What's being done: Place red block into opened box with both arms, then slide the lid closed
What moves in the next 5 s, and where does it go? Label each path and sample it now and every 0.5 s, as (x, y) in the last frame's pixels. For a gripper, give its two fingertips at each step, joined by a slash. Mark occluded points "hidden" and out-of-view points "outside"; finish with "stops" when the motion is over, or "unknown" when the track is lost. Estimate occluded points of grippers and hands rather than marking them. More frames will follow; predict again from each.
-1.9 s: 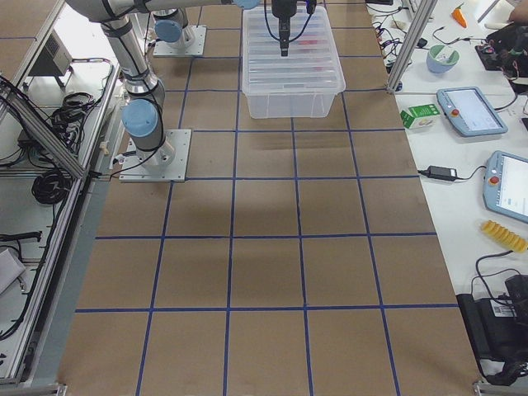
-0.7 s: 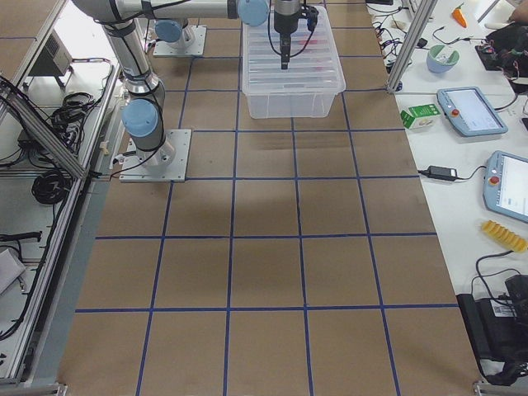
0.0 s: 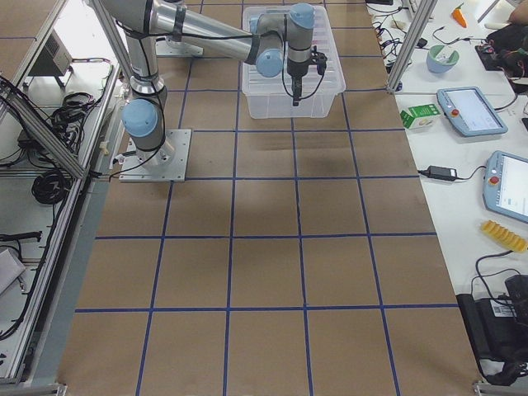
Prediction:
clear plastic box lid: (291, 48) (293, 58) (294, 69) (295, 72) (295, 76) stops
right gripper: (296, 106)/(296, 102) (299, 121)/(299, 117) (301, 136)/(301, 132) (301, 138)/(301, 134) (302, 140)/(302, 135) (301, 139)/(301, 135) (296, 110)/(296, 107) (290, 82)/(290, 79) (285, 60)/(285, 57) stops

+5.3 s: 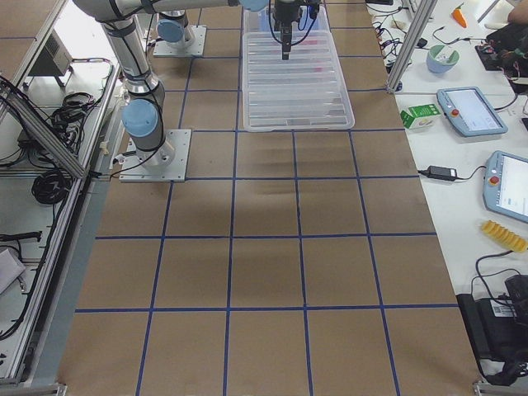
clear plastic box lid: (295, 78) (295, 78) (295, 78) (295, 78) (295, 78) (295, 78) (295, 74) (294, 64) (292, 51) stops
right gripper: (285, 59)/(285, 57) (292, 80)/(292, 78) (298, 101)/(298, 98) (298, 129)/(298, 126) (295, 154)/(295, 150) (294, 157)/(294, 153) (294, 152)/(294, 148) (294, 138)/(294, 134) (293, 119)/(293, 116) (290, 97)/(290, 94) (287, 74)/(287, 71)

